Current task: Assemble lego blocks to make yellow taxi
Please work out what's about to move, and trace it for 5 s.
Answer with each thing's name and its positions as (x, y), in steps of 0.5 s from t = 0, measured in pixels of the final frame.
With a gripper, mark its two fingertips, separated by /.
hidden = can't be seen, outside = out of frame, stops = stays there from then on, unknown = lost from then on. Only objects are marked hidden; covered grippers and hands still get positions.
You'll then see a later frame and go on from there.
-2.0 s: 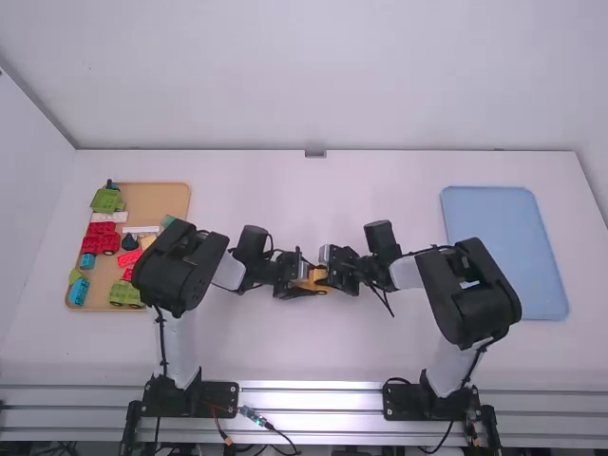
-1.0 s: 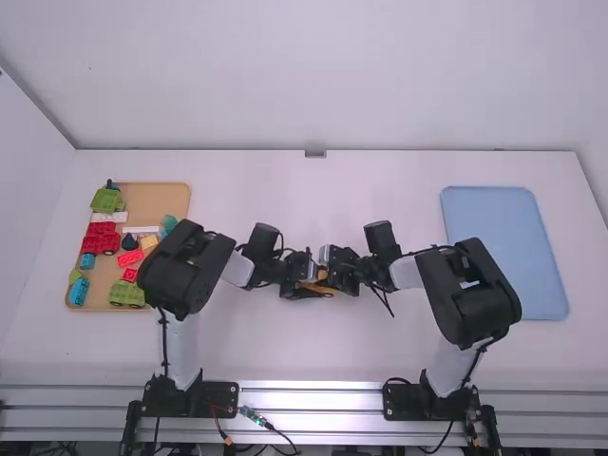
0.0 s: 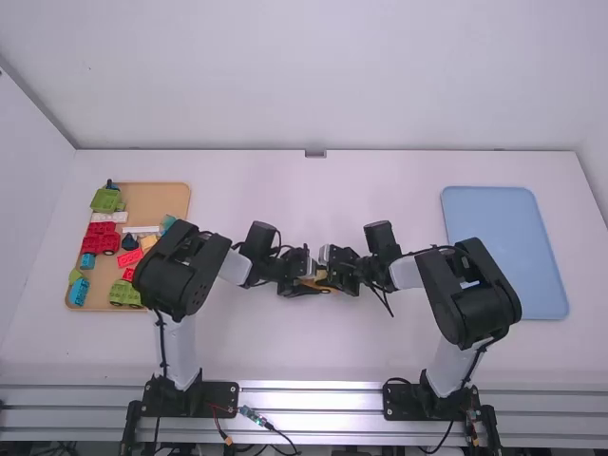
robot's right gripper: (317, 281)/(318, 270) (317, 280)/(318, 270) (317, 280)/(318, 270) (317, 284)/(320, 266) (321, 278)/(324, 257) (317, 275)/(317, 275) stops

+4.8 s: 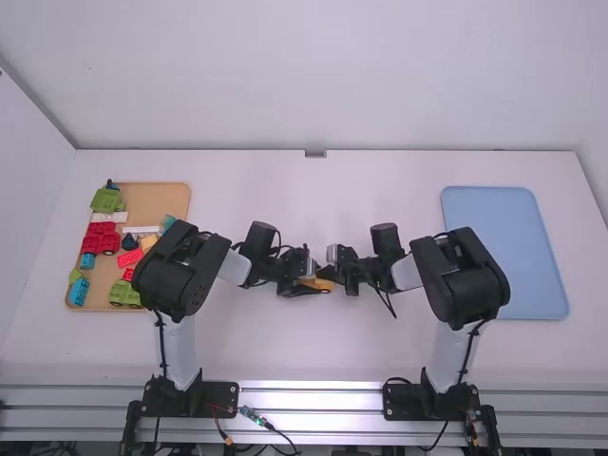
robot's left gripper: (319, 269)/(319, 290) (319, 269)/(319, 290) (319, 269)/(319, 290) (319, 269)/(319, 290) (319, 269)/(319, 290) (315, 263)/(316, 297) (300, 258)/(304, 293) (265, 235)/(281, 268) (211, 238)/(243, 256) (147, 208)/(183, 215) (149, 204)/(184, 215)
robot's right gripper: (317, 277)/(317, 277) (320, 275)/(320, 275) (338, 254)/(338, 254) (346, 252)/(365, 224) (345, 253)/(366, 224) (345, 253)/(366, 223) (349, 251)/(370, 222) (348, 239)/(370, 209) (348, 236)/(370, 206) (350, 230)/(373, 200) (353, 229)/(377, 200)

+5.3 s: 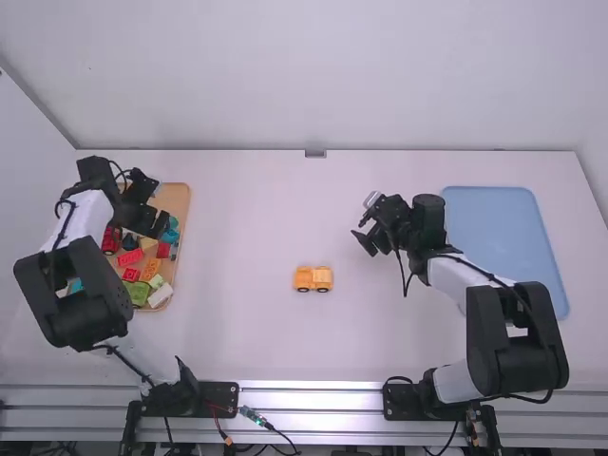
robot's left gripper: (135, 213)/(169, 226) (133, 223)/(155, 243) (136, 225)/(149, 242) (140, 227)/(149, 244) (143, 233)/(150, 248) (143, 231)/(151, 246) (134, 222)/(144, 237) (141, 230)/(148, 244) (145, 236)/(150, 248) (145, 235)/(151, 249) (149, 240)/(154, 251)

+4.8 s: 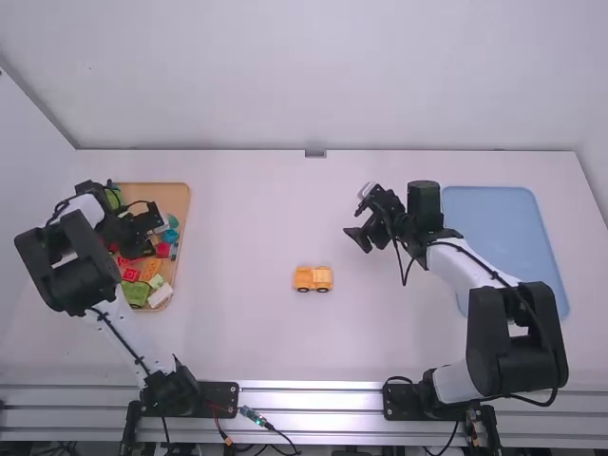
yellow lego roof piece: (150, 241) (151, 241) (150, 239) (169, 238) (201, 238) (242, 247) (271, 269) (274, 278) (274, 275) stops
robot's left gripper: (147, 239)/(154, 252) (149, 241)/(154, 251) (151, 241)/(155, 248) (143, 229)/(149, 236) (163, 216)/(169, 223) (249, 242)/(249, 252) (272, 266)/(270, 276) (275, 273)/(273, 283) (270, 261)/(268, 294) (288, 209)/(278, 247) (299, 243)/(294, 280)
robot's right gripper: (345, 229)/(368, 200) (344, 229)/(367, 200) (343, 229)/(365, 201) (343, 229)/(365, 201) (343, 229)/(365, 201) (343, 228)/(365, 199) (348, 225)/(371, 197) (347, 224)/(369, 195) (346, 224)/(368, 195) (351, 221)/(374, 192) (358, 240)/(374, 206)

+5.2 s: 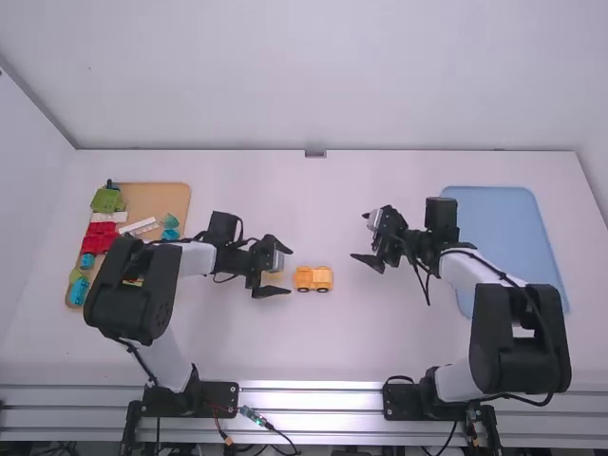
robot's left gripper: (293, 253)/(291, 290) (271, 255)/(273, 291) (280, 259)/(280, 295) (280, 257)/(279, 290) (281, 259)/(280, 286) (280, 264)/(280, 280) (282, 268)/(282, 282) (282, 268)/(282, 282) (282, 267)/(282, 278) stops
robot's right gripper: (352, 253)/(363, 216) (325, 276)/(331, 239) (321, 294)/(324, 258) (318, 302)/(321, 265) (310, 295)/(315, 260) (309, 295)/(313, 261) (309, 295)/(313, 261) (309, 295)/(313, 261) (309, 295)/(313, 261) (309, 294)/(313, 261) (305, 291)/(308, 264)

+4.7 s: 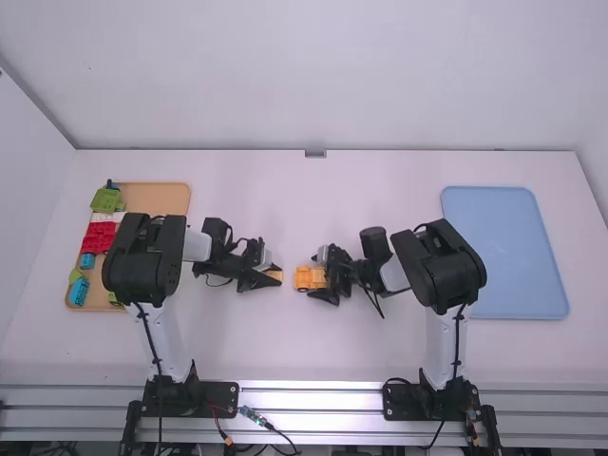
yellow lego roof piece: (274, 276) (274, 269) (293, 272) (302, 272) (300, 275) stops
robot's left gripper: (282, 273)/(282, 282) (282, 265)/(282, 275) (302, 269)/(301, 279) (308, 270)/(308, 280) (307, 271)/(308, 281) (309, 268)/(309, 279) (309, 270)/(309, 281) stops
robot's right gripper: (308, 292)/(313, 259) (305, 288)/(307, 267) (305, 288)/(307, 268) stops

